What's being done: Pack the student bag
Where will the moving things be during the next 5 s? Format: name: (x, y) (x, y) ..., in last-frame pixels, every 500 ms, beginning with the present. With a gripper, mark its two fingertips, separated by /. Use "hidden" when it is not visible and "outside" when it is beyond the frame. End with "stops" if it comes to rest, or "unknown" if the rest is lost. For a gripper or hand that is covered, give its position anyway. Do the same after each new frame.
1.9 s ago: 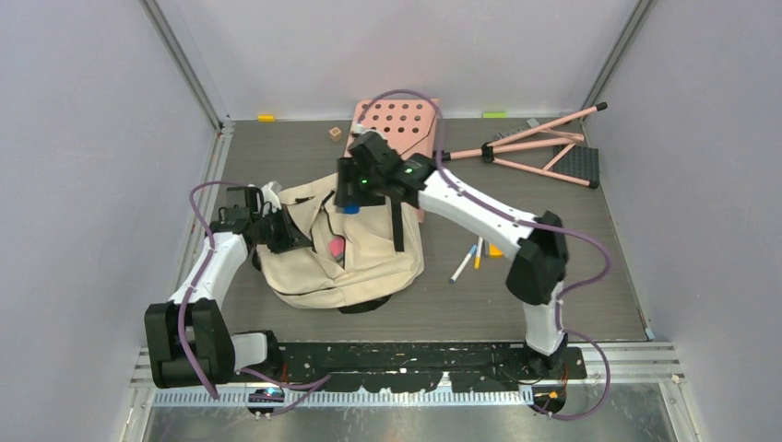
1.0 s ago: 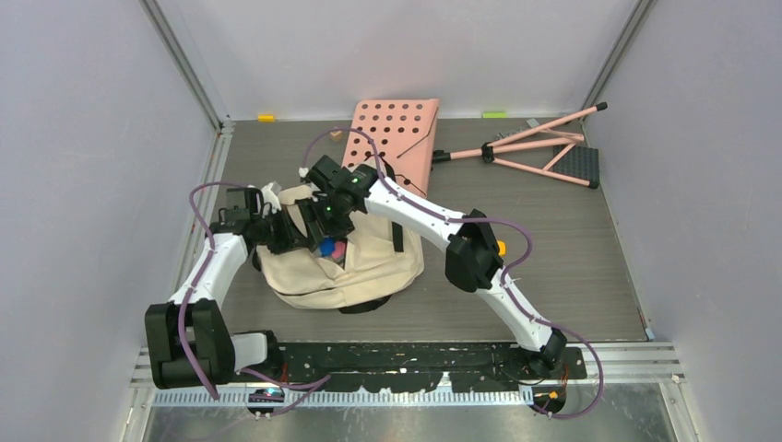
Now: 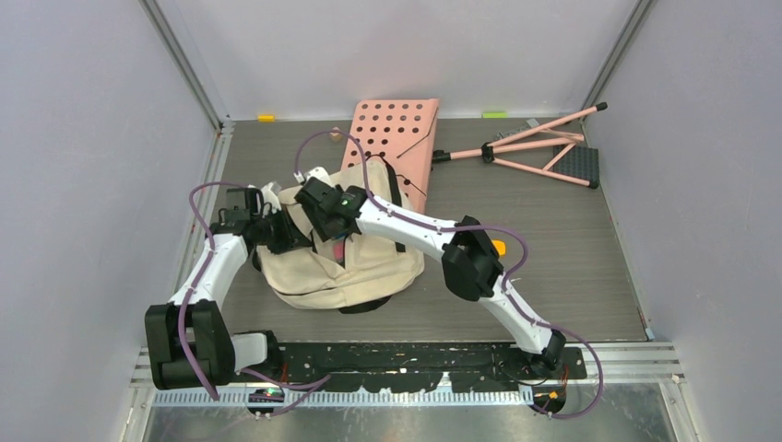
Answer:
robot's right gripper: (331, 230)/(348, 219) (327, 237)/(349, 221) (337, 245)/(357, 228) (354, 239)/(355, 238) (351, 228)/(353, 227) (347, 202)/(377, 188) (475, 206)/(506, 214) (485, 241)/(515, 252) (480, 249)/(509, 257) (478, 247)/(508, 254) (485, 243)/(511, 251)

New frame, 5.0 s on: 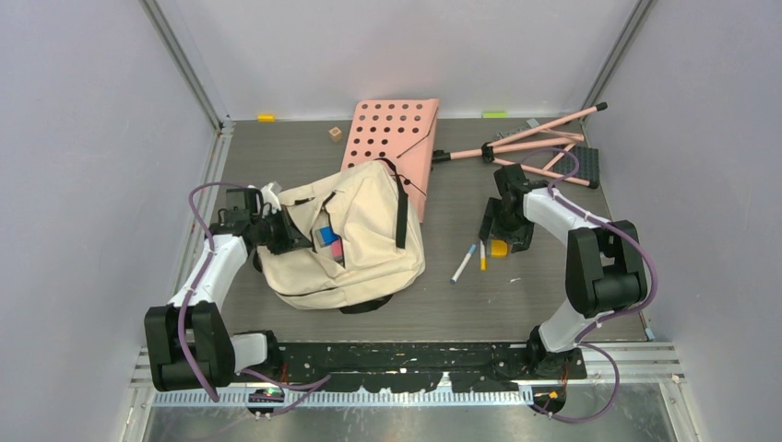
yellow-orange block: (499, 248) (499, 248) (500, 247) (431, 225) (336, 227) (332, 247) (339, 245) (336, 244) (333, 243) stops
robot's right gripper: (485, 243)/(511, 251) (486, 246)/(508, 252) (488, 246)/(508, 251) (435, 223)/(455, 224) (317, 241)/(334, 232) (320, 253)/(337, 244) (332, 251)/(349, 239) (308, 263)/(322, 253) (322, 252)/(337, 241) (325, 246)/(345, 231) (330, 222)/(352, 209)

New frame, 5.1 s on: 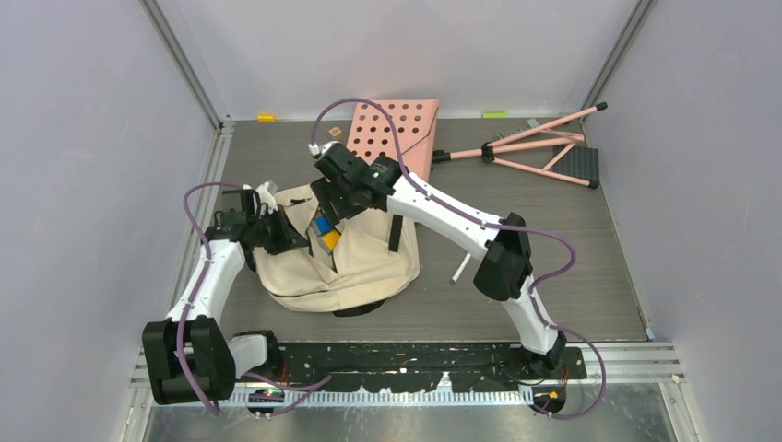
cream backpack: (337, 244) (334, 245) (324, 247) stops
white marker with blue cap: (463, 264) (463, 264) hidden (463, 264) (463, 264) (463, 264) (458, 261) (446, 256) (424, 246) (378, 227) (316, 223)
robot's left gripper: (306, 243)/(307, 243) (307, 243)/(307, 243) (287, 208)/(288, 208) (294, 226)/(294, 226) (297, 235)/(297, 235) stops
robot's right gripper: (331, 220)/(353, 208) (337, 234)/(347, 228) (346, 205)/(346, 205) (347, 199)/(369, 195) (448, 220)/(469, 223) (462, 256)/(476, 257) (459, 259)/(468, 259) (442, 247)/(449, 248) (442, 246)/(445, 246) (397, 214)/(400, 213) (302, 203)/(306, 202)

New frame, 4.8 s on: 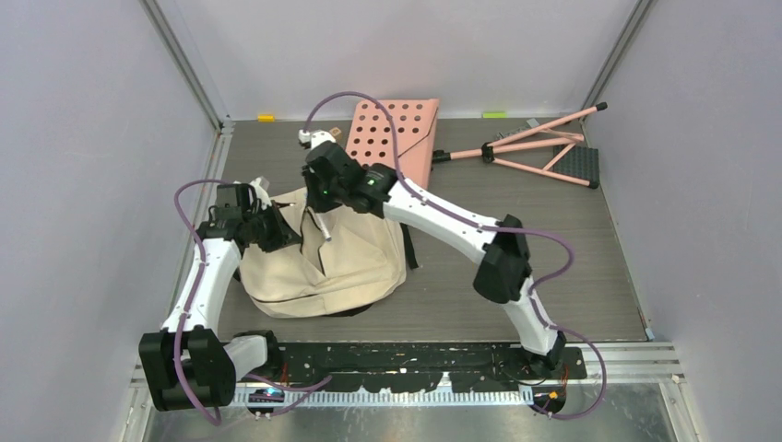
white marker with yellow cap: hidden hidden hidden hidden (483, 248) (483, 248) (483, 248) (483, 248) (475, 243) (420, 226) (342, 221)
robot's right gripper: (312, 201)/(315, 200) (308, 216)/(311, 214) (304, 218)/(307, 218) (300, 222)/(313, 219) (334, 200)/(354, 191) (456, 214)/(480, 214) (480, 244)/(498, 247) (480, 252)/(486, 253) (482, 253)/(482, 253) (429, 222)/(430, 222) (323, 217)/(323, 217)

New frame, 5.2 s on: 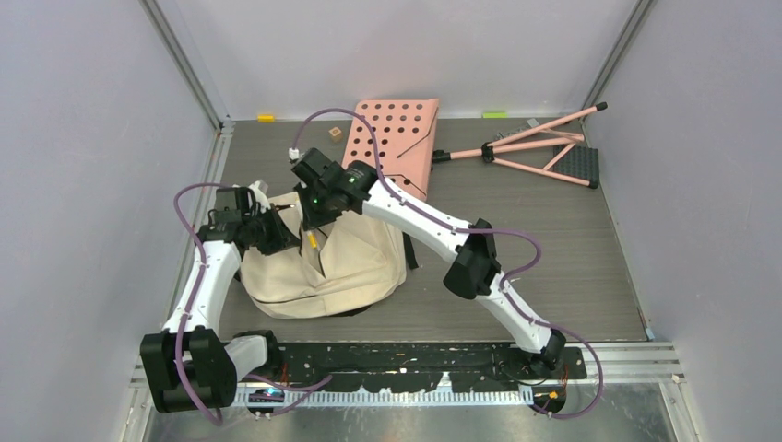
white marker with yellow cap: (309, 230) (315, 240) stops
robot's left gripper: (299, 242)/(299, 242) (301, 241)/(301, 241) (297, 242)/(298, 242) (297, 242)/(297, 241) (298, 242)/(298, 242) (299, 244)/(299, 244) (297, 246)/(302, 244) (285, 221)/(297, 213) (287, 220)/(301, 209) (293, 213)/(306, 205) (304, 210)/(304, 210)
robot's right gripper: (309, 227)/(309, 227) (315, 241)/(315, 241) (310, 242)/(331, 235) (313, 190)/(329, 190) (309, 198)/(324, 199) (308, 202)/(313, 202) (305, 203)/(305, 203) (301, 201)/(301, 201) (312, 220)/(312, 220) (308, 224)/(308, 224) (306, 224)/(306, 224)

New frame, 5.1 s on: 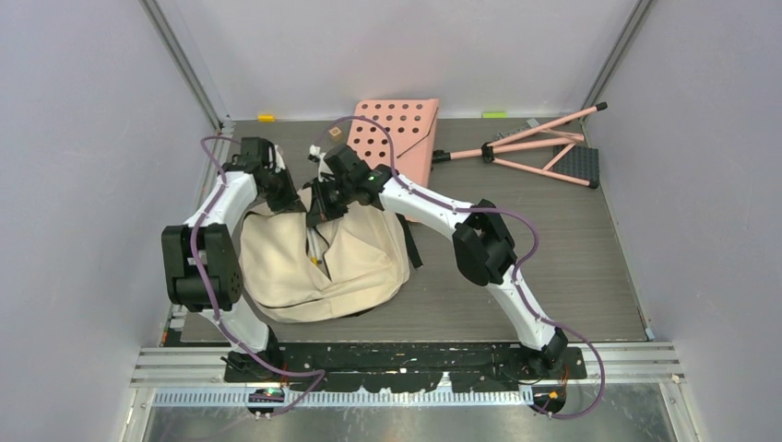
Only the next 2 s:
robot's left gripper: (304, 209)/(304, 209) (302, 206)/(302, 205) (297, 200)/(298, 200) (280, 196)/(302, 182) (253, 195)/(284, 179)
robot's right gripper: (308, 226)/(308, 226) (315, 244)/(315, 244) (333, 272)/(333, 272) (331, 278)/(354, 261) (449, 208)/(482, 208)

